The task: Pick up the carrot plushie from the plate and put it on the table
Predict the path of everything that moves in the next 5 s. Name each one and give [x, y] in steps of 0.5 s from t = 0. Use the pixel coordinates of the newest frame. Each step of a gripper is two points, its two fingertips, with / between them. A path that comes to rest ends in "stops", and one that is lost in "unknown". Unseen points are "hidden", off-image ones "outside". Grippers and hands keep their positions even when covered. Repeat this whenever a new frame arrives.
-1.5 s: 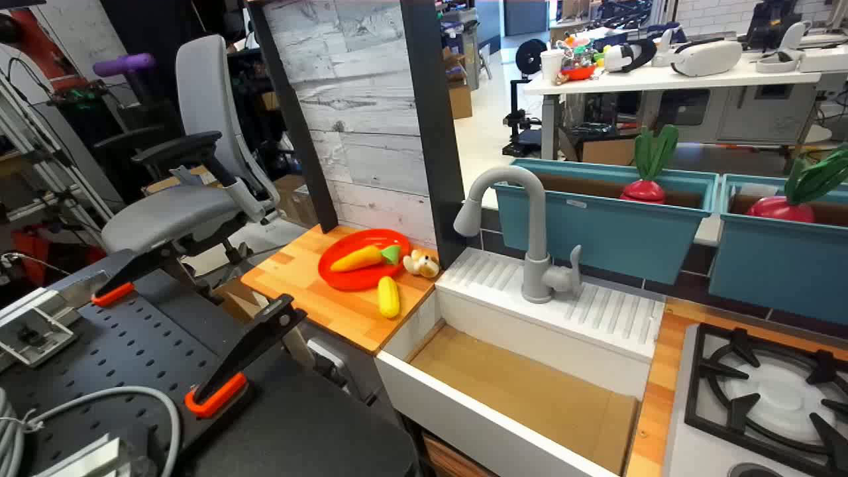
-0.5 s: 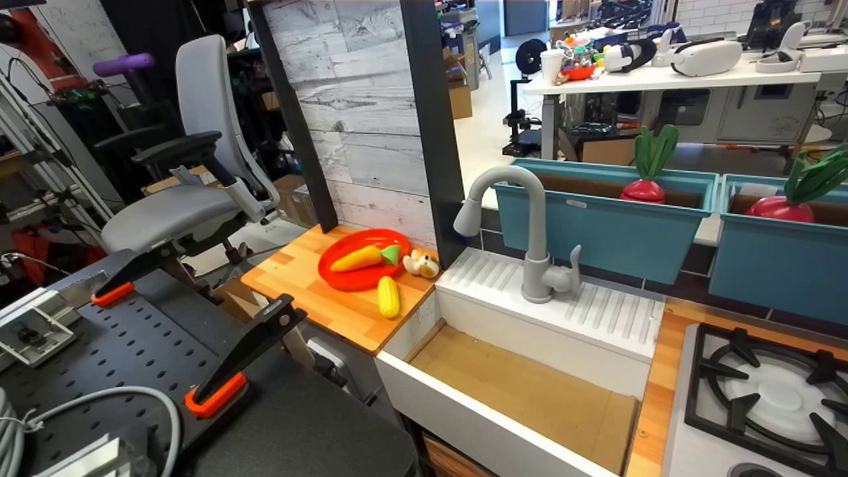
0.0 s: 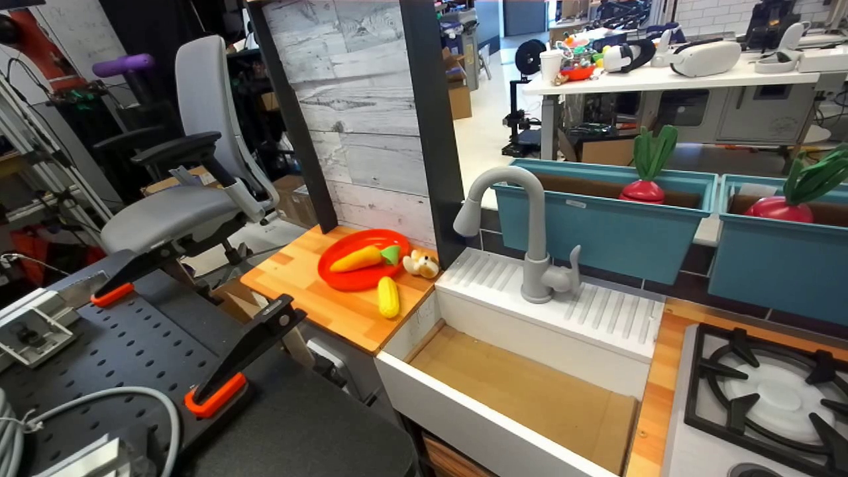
gripper: outside [264, 39]/[207, 53] [325, 112]/[267, 119] [334, 169]/[279, 164] [354, 208]/[304, 198] [368, 236]/[322, 226] [375, 243]/[332, 234] [378, 256]/[336, 248] [381, 267]/[350, 263] [372, 270]/[365, 269] [373, 262]/[366, 262]

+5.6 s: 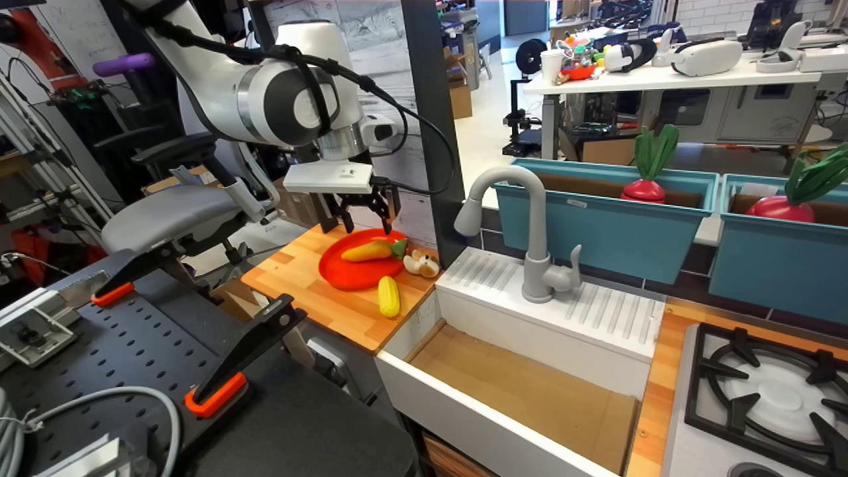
orange carrot plushie: [374, 250] [374, 250] [374, 250] [374, 250] [377, 250] [380, 245] [377, 229] [374, 214] [360, 213] [334, 224] [313, 236]
gripper: [387, 233]/[353, 231] [389, 230]/[348, 229] [389, 241]/[349, 238] [391, 250]/[351, 247] [384, 260]/[362, 258] [375, 261]/[372, 261] [375, 253]/[372, 253] [370, 229]/[366, 229] [356, 229]/[352, 230] [329, 236]/[326, 236] [309, 245]/[306, 246]

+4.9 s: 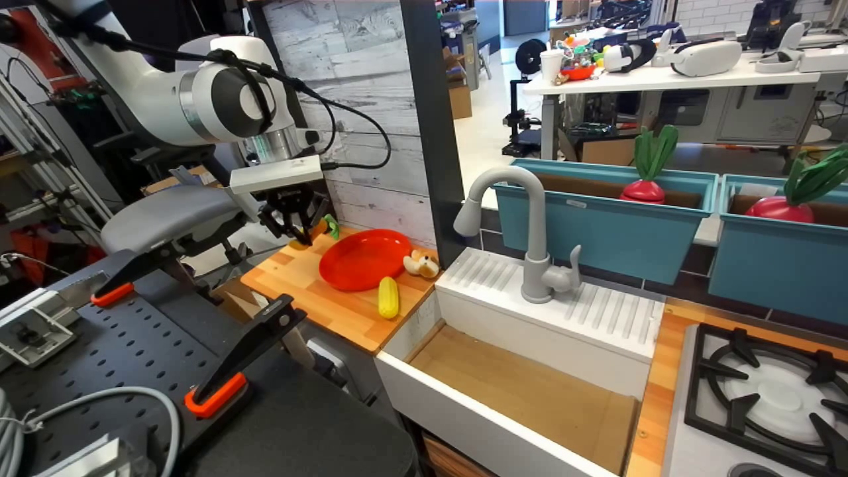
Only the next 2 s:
orange carrot plushie: [314, 235] [311, 247] [314, 257] stops
gripper: [310, 244]/[307, 244] [311, 261]/[307, 262] [324, 263]/[301, 267] [331, 250]/[288, 258] [321, 217]/[278, 226]

